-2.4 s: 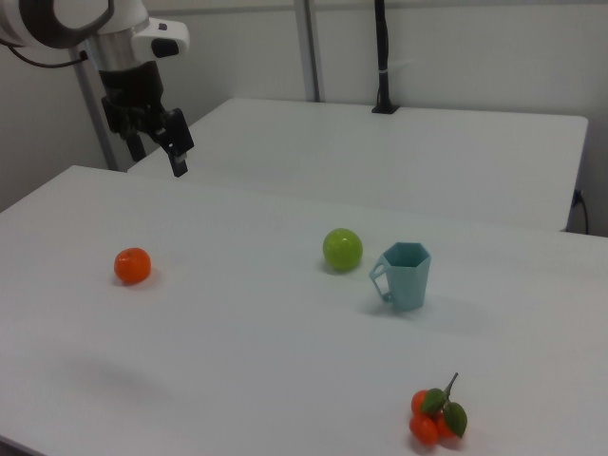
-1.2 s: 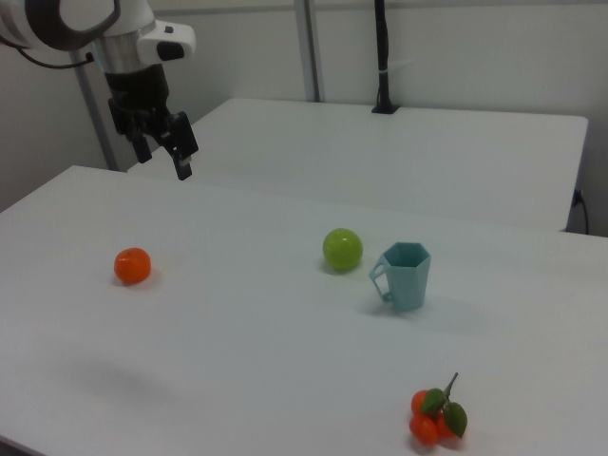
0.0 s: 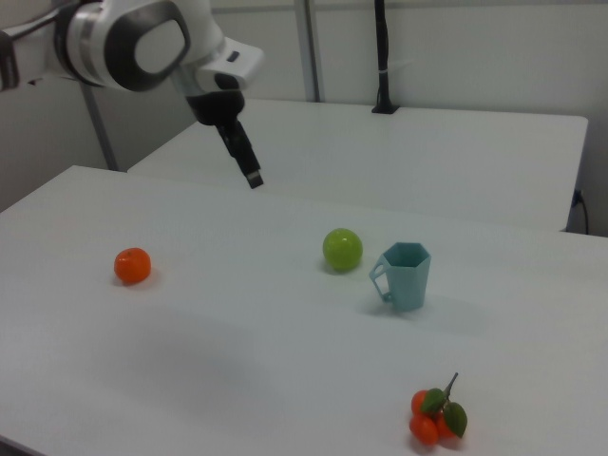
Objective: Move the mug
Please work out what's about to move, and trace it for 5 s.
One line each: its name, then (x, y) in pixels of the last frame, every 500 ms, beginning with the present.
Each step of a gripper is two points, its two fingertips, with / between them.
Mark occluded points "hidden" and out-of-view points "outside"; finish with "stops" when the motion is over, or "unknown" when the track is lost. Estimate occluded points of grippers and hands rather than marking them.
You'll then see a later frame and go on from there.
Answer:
light blue hexagonal mug: (404, 276) (404, 276) (404, 276) (404, 276) (404, 276) (404, 276) (404, 277) (407, 277) (411, 275) (390, 235) (370, 196)
gripper: (258, 185)/(242, 157) (312, 213)/(298, 183) (346, 247)/(333, 215) (368, 283)/(354, 251) (381, 302)/(365, 271) (390, 308)/(372, 280) (396, 309)/(381, 288) (393, 303)/(387, 295) (394, 301)/(388, 294) (397, 268)/(391, 261) (373, 209)/(368, 202)

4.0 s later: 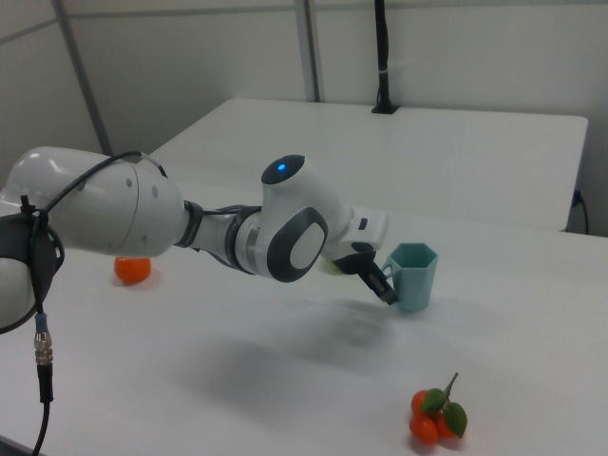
light blue hexagonal mug: (411, 276) (391, 237) (371, 197) (332, 186) (268, 213) (218, 240) (213, 266) (208, 292) (204, 311) stops
gripper: (394, 301)/(388, 294) (397, 270)/(391, 263) (375, 210)/(370, 203) (308, 196)/(302, 190) (240, 220)/(232, 216) (197, 264)/(188, 261) (184, 309)/(175, 305) (187, 328)/(177, 325) (198, 336)/(188, 332) (197, 346)/(186, 342) (204, 357)/(171, 346)

